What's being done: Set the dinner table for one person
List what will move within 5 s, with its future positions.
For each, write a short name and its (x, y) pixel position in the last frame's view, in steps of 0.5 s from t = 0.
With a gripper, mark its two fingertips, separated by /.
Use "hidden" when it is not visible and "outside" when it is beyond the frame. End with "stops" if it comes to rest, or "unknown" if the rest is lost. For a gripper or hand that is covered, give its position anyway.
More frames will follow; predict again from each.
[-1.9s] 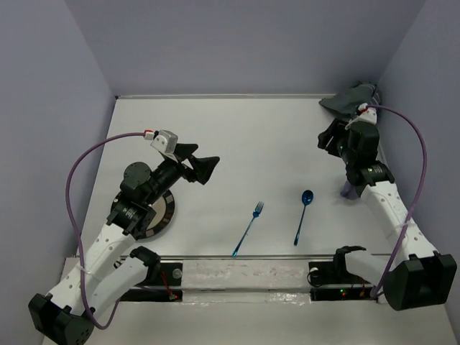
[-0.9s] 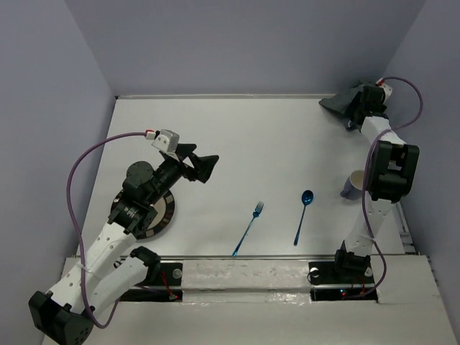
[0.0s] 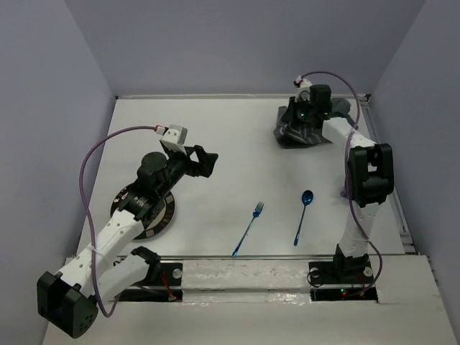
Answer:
gray striped cloth placemat: (311, 125) (290, 141) (290, 141) (290, 141) (290, 141) (284, 140) (262, 145) (250, 146) (246, 148) stops
robot's left gripper: (194, 148)/(216, 154) (198, 143)/(216, 141) (228, 131)/(240, 129) (248, 126)/(259, 126) (248, 129)/(254, 129) (244, 131)/(244, 131) (209, 136)/(209, 136) (200, 150)/(200, 150) (190, 148)/(190, 148) (188, 152)/(188, 152) (190, 152)/(190, 152)
robot's right gripper: (281, 120)/(281, 120) (270, 154)/(285, 152) (280, 144)/(290, 145) (279, 144)/(288, 144) (277, 146)/(286, 146) (278, 146)/(290, 146) (283, 161)/(297, 165) (284, 148)/(284, 148) (260, 112)/(278, 112) (288, 161)/(300, 164) (289, 159)/(300, 166)

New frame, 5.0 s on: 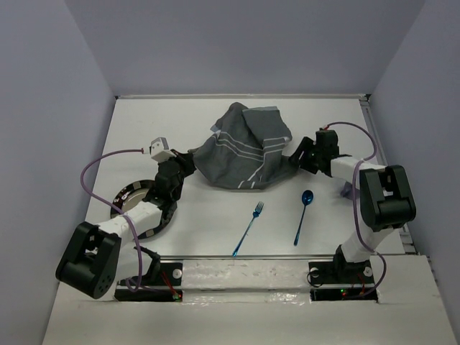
gray striped cloth placemat: (244, 149) (244, 149) (262, 128) (267, 135) (244, 110) (244, 103) (241, 138) (243, 145) (244, 149) stops
robot's left gripper: (190, 152)/(190, 152) (190, 153)/(190, 153) (184, 101)/(184, 101) (165, 74)/(165, 74) (161, 51)/(161, 51) (170, 118)/(170, 118) (177, 167)/(177, 167) (175, 174)/(175, 174) (177, 181)/(177, 181) (170, 176)/(181, 168) (148, 132)/(165, 126)
robot's right gripper: (289, 159)/(300, 166) (295, 164)/(295, 164) (330, 105)/(330, 105) (366, 64)/(366, 64) (333, 58)/(333, 58) (312, 117)/(312, 117) (302, 164)/(302, 164) (308, 173)/(308, 173) (311, 176)/(311, 176) (304, 171)/(318, 178) (282, 163)/(297, 166)

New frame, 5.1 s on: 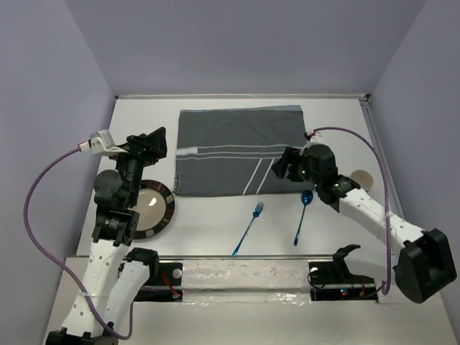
dark-rimmed plate: (142, 209) (142, 209) (142, 209) (140, 210) (167, 186) (240, 122) (243, 138) (241, 150) stops
robot's left gripper: (143, 134)/(162, 127) (119, 141)/(145, 134) (115, 148)/(141, 140) (115, 149)/(141, 142) (110, 151)/(137, 143) (112, 151)/(138, 143) (126, 147)/(151, 141) (130, 146)/(155, 141) (139, 147)/(164, 146) (161, 155)/(185, 165) (159, 158)/(182, 169)
robot's right gripper: (272, 166)/(287, 168) (196, 183)/(209, 180) (166, 198)/(177, 197) (163, 205)/(171, 205) (169, 204)/(169, 204) (259, 127)/(259, 127) (264, 142)/(264, 142) (259, 151)/(262, 154) (275, 138)/(290, 146) (346, 155)/(362, 168) (344, 170)/(358, 180)

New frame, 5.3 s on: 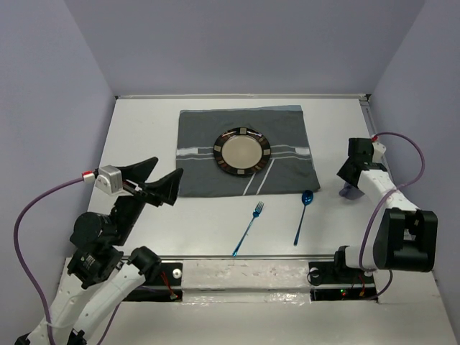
purple mug: (356, 185) (354, 169) (332, 140) (301, 114) (295, 119) stops
robot's left gripper: (158, 157)/(182, 167) (162, 154)/(187, 162) (165, 152)/(190, 158) (161, 150)/(187, 154) (160, 150)/(186, 152) (161, 149)/(187, 152) (161, 149)/(187, 152) (161, 149)/(187, 151) (157, 149)/(183, 152) stops
robot's right gripper: (347, 176)/(354, 181) (353, 174)/(354, 175) (310, 125)/(312, 125) (291, 104)/(292, 104) (286, 118)/(287, 118) (280, 118)/(293, 116) (280, 102)/(301, 101) (274, 124)/(295, 124) (254, 176)/(274, 173) (260, 201)/(274, 200) (243, 225)/(259, 223)

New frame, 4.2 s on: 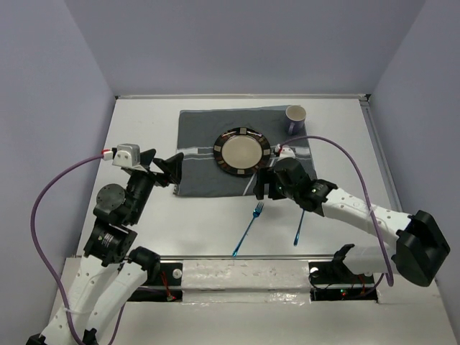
blue fork: (249, 228) (249, 228) (249, 228) (248, 227) (244, 221) (216, 177) (200, 147) (199, 156) stops
robot's right gripper: (255, 189)/(275, 187) (256, 213)/(269, 212) (239, 228)/(254, 227) (245, 227)/(248, 227) (249, 224)/(249, 224) (217, 178)/(217, 178) (201, 149)/(201, 149) (200, 156)/(200, 156) (200, 157)/(207, 157) (238, 160)/(248, 160) (296, 213)/(310, 219)

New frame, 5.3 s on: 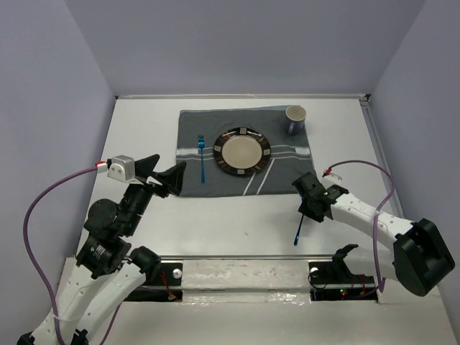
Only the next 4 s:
blue spoon: (303, 216) (303, 216) (301, 202) (293, 185) (286, 168) (279, 153) stops
robot's left gripper: (159, 154)/(185, 161) (160, 154)/(185, 161) (160, 154)/(186, 160) (160, 153)/(186, 159) (161, 153)/(186, 157) (162, 152)/(188, 157) (159, 152)/(185, 155) (152, 149)/(179, 151) (156, 147)/(182, 150)
robot's right gripper: (306, 211)/(313, 215) (302, 210)/(303, 211) (303, 195)/(303, 195) (279, 142)/(279, 142) (281, 143)/(281, 143) (280, 146)/(280, 146) (273, 145)/(288, 145) (289, 137)/(312, 133) (294, 146)/(316, 141)

